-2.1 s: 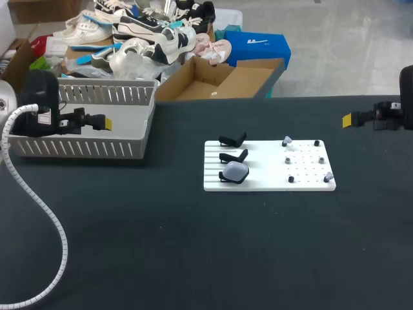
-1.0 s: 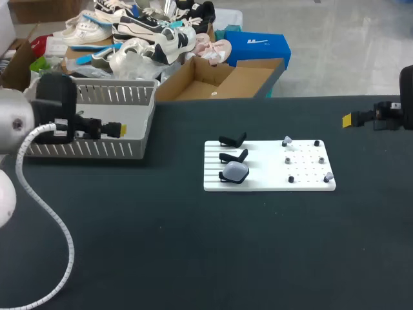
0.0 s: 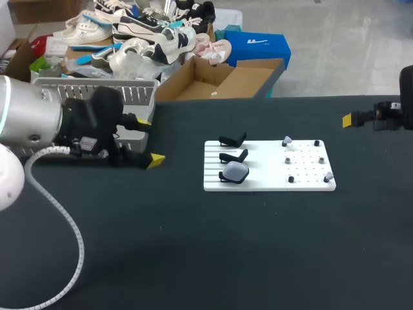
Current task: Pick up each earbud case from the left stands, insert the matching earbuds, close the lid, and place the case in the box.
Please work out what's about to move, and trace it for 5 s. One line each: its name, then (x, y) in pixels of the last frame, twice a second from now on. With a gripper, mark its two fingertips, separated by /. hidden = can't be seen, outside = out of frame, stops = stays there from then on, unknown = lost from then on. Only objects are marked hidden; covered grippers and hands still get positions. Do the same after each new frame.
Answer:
robot's left gripper: (149, 129)/(162, 159) (178, 139)/(177, 167) (193, 147)/(197, 174) (208, 154)/(214, 184) (216, 156)/(220, 185) (221, 155)/(224, 185) (225, 158)/(227, 182) (226, 162)/(229, 181) (230, 166)/(232, 180) stops

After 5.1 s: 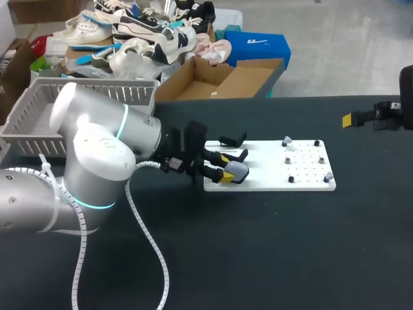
lavender earbud case: (236, 171) (234, 164) (233, 157) (231, 149) (237, 139) (243, 128) (253, 123) (257, 122) (255, 125) (254, 127) (259, 123)
robot's left gripper: (230, 168)/(232, 178) (231, 169)/(232, 177) (231, 167)/(232, 175) (227, 149)/(228, 156) (227, 135)/(230, 142) (238, 128)/(242, 135) (250, 121)/(253, 128) (253, 122)/(256, 130) (253, 126)/(255, 134) (252, 122)/(255, 129) (255, 123)/(258, 131)
robot's right gripper: (346, 124)/(374, 126) (346, 124)/(374, 126) (346, 124)/(374, 126) (346, 124)/(374, 126) (335, 124)/(363, 123) (296, 126)/(324, 122) (274, 129)/(303, 125) (270, 125)/(299, 121) (272, 122)/(301, 118) (274, 124)/(303, 120) (271, 126)/(300, 122)

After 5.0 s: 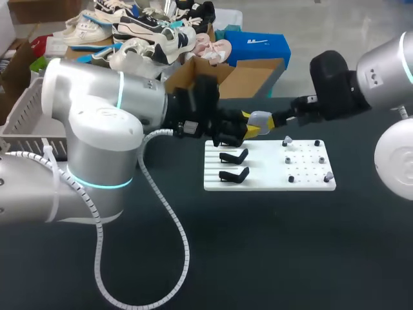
lavender earbud case: (259, 123) (257, 127) (257, 129) (262, 132) (268, 137) (272, 140) stops
robot's left gripper: (255, 123)/(258, 131) (252, 128)/(254, 137) (249, 129)/(250, 137) (263, 136)/(264, 146) (267, 141)/(269, 151) stops
robot's right gripper: (271, 126)/(300, 122) (274, 123)/(304, 119) (281, 131)/(312, 128) (294, 145)/(326, 143) (304, 152)/(334, 151) (307, 163)/(341, 161) (316, 178)/(351, 168) (323, 182)/(356, 163) (318, 184)/(348, 166) (325, 182)/(340, 174) (326, 182)/(339, 175)

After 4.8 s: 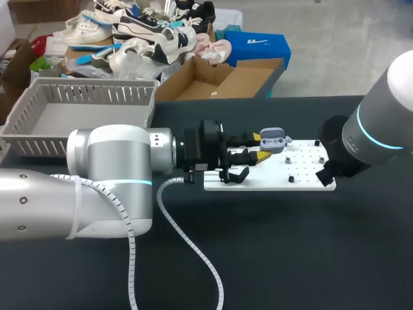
lavender earbud: hidden hidden hidden hidden hidden hidden hidden (325, 179) (311, 159) (282, 131) (280, 133)
robot's right gripper: (326, 182)/(340, 174) (327, 181)/(337, 176) (329, 179)/(334, 176) (329, 176)/(334, 174) (319, 173)/(324, 170) (322, 173)/(327, 171) (332, 174)/(338, 173) (329, 181)/(336, 182) (314, 162)/(321, 165) (283, 130)/(290, 134) (282, 133)/(288, 135)

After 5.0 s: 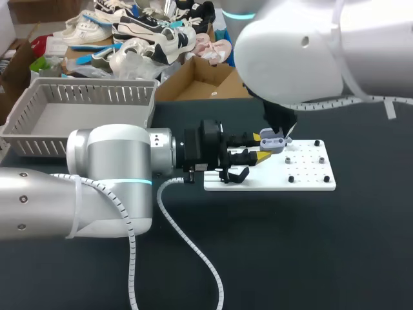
lavender earbud: (280, 133) (279, 132) (277, 136) (276, 137) (275, 138) (275, 140) stops
robot's right gripper: (282, 133)/(288, 135) (281, 131)/(287, 134) (279, 134)/(284, 137) (278, 136)/(283, 139) (276, 137)/(282, 140) (277, 139)/(283, 142) (276, 140)/(282, 143) (273, 141)/(285, 148) (276, 139)/(289, 144) (307, 157)/(322, 159) (320, 160)/(334, 160)

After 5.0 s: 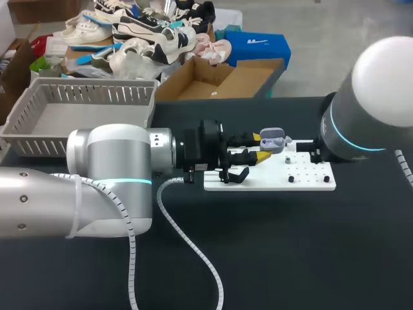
robot's right gripper: (320, 160)/(334, 160) (304, 146)/(314, 147) (287, 142)/(297, 144) (281, 142)/(294, 144) (283, 140)/(298, 143) (287, 140)/(301, 144) (284, 140)/(298, 144) (283, 140)/(296, 145) (284, 140)/(294, 144) stops

